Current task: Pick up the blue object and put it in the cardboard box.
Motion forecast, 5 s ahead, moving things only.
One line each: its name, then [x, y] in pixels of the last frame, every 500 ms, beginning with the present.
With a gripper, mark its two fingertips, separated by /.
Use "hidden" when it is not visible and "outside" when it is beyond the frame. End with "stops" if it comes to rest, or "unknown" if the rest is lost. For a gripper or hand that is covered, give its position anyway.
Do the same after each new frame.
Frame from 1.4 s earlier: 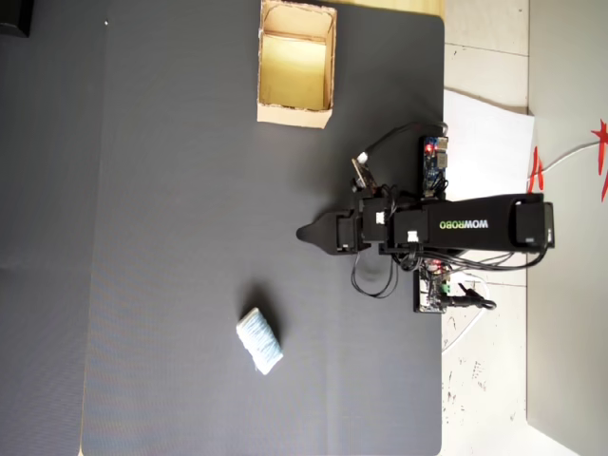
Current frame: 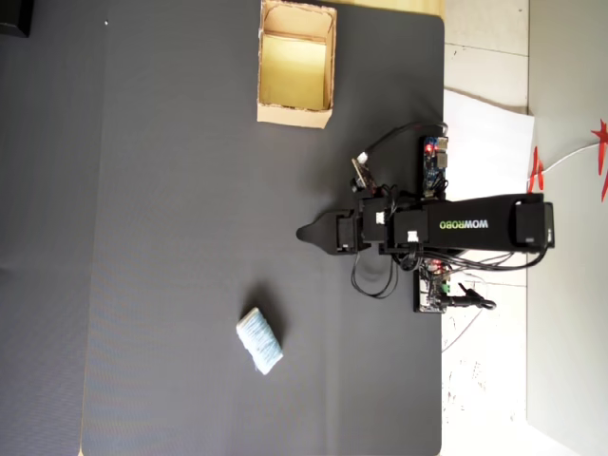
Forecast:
light blue yarn-wrapped block: [259, 340] [259, 340] [259, 340] [259, 340] [259, 340] [259, 340] [259, 340] [259, 340] [259, 340] [258, 306] [256, 249]
black robot gripper: [297, 234]/[302, 234] [297, 234]/[302, 234] [297, 234]/[302, 234] [298, 245]/[303, 244] [299, 278]/[305, 275] [301, 324]/[308, 318] [282, 353]/[299, 338] [256, 359]/[285, 337] [249, 354]/[276, 336] [248, 314]/[270, 304] [245, 253]/[265, 252]

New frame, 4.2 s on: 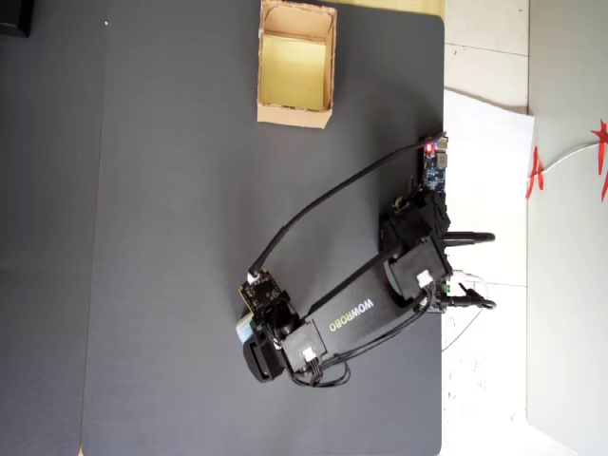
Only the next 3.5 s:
light blue yarn-wrapped block: [259, 340] [257, 283] [262, 215] [292, 105] [297, 63] [289, 39] [288, 34] [288, 34]
black robot gripper: [250, 351]/[274, 335] [247, 289]/[268, 283] [251, 216]/[269, 221] [285, 92]/[295, 117] [290, 63]/[299, 94] [284, 64]/[293, 96] [278, 146]/[285, 159] [287, 212]/[292, 214]

